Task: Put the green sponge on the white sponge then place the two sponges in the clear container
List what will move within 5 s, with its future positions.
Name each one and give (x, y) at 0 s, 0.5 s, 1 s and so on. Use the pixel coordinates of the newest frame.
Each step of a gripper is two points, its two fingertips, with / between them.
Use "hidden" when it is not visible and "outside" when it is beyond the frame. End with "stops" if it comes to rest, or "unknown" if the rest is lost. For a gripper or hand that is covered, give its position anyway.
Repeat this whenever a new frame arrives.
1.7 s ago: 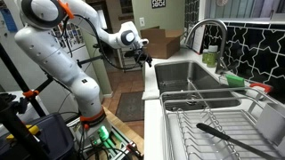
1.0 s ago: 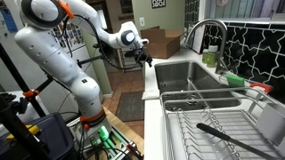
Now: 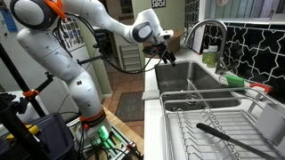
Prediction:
green sponge: (235, 81) (235, 81) (235, 81) (235, 81) (235, 81) (235, 81) (235, 82) (238, 79) (241, 71) (229, 62) (197, 60)
gripper: (174, 66)/(167, 63) (186, 67)/(180, 63) (203, 69)/(200, 62) (218, 77)/(220, 67) (226, 78)/(233, 66) (229, 79)/(236, 70) (231, 80)/(234, 76) (234, 77)/(235, 76) (242, 65)/(242, 64) (230, 53)/(231, 53) (194, 54)/(195, 53)

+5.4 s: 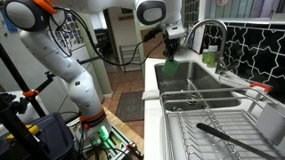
green sponge: (170, 67) (159, 76) (158, 82) (152, 80) (148, 80) (149, 83) (148, 84) (147, 85) (147, 86) (148, 87) (150, 89)
gripper: (172, 62)/(172, 61) (161, 72)/(161, 72) (160, 78)/(160, 77) (155, 75)/(154, 75) (151, 75)/(151, 75) (153, 78)/(153, 78) (150, 76)/(150, 76) (151, 78)/(150, 78) (151, 80)/(151, 80) (152, 82)/(151, 81) (157, 85)/(157, 85)

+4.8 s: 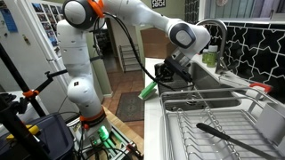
green sponge: (149, 88) (151, 88) (147, 81) (146, 78) (148, 83) (149, 87) (150, 88) (152, 90) (154, 91) stops
white sponge: (147, 94) (149, 94) (152, 93) (153, 93) stops
gripper: (154, 84)/(154, 83) (159, 86)/(158, 85) (153, 75)/(153, 74) (149, 72)/(149, 72) (151, 77)/(151, 77) (155, 81)/(154, 80) (157, 83)/(156, 83) (160, 86)/(157, 82) (164, 88)/(155, 78) (165, 88)/(155, 77) (167, 87)/(157, 76)

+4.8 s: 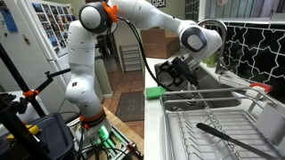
green sponge: (155, 92) (155, 92) (155, 92) (155, 92) (155, 92) (155, 91) (155, 91) (155, 91) (157, 88) (158, 79) (160, 71)
white sponge: (154, 94) (154, 94) (154, 94) (154, 94) (154, 94) (154, 94) (154, 94) (155, 94) (157, 91) (159, 84) (161, 76)
gripper: (167, 87)/(157, 76) (169, 87)/(159, 77) (170, 91)/(161, 81) (167, 94)/(159, 85) (163, 96)/(157, 86) (161, 97)/(155, 86) (159, 96)/(156, 90) (158, 93)/(157, 91) (159, 90)/(158, 88) (163, 81)/(161, 79) (165, 68)/(164, 66)

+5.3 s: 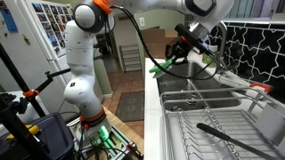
green sponge: (161, 66) (170, 65) (182, 58) (191, 57) (194, 57) (199, 57) (211, 61) (217, 63) (224, 65) (229, 67) (229, 71)
white sponge: (163, 71) (173, 70) (189, 62) (200, 60) (203, 60) (208, 60) (219, 66) (226, 69) (232, 71) (238, 74) (237, 78)
gripper: (166, 68)/(164, 67) (175, 66)/(173, 65) (192, 55)/(190, 55) (200, 56)/(198, 55) (200, 55)/(198, 55) (207, 57)/(205, 57) (218, 63)/(217, 62) (230, 64)/(230, 63) (236, 67)/(236, 66) (235, 70)/(235, 69) (234, 75)/(234, 74)

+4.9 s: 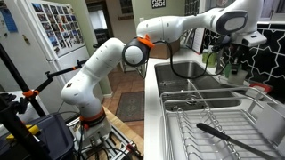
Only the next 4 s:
gripper: (234, 74)/(235, 73) (234, 77)/(235, 75) (236, 79)/(239, 72) (236, 80)/(239, 72) (237, 76)/(240, 68) (240, 66)/(240, 58) (242, 50)/(234, 44) (242, 33)/(232, 29) (228, 19)/(220, 17)

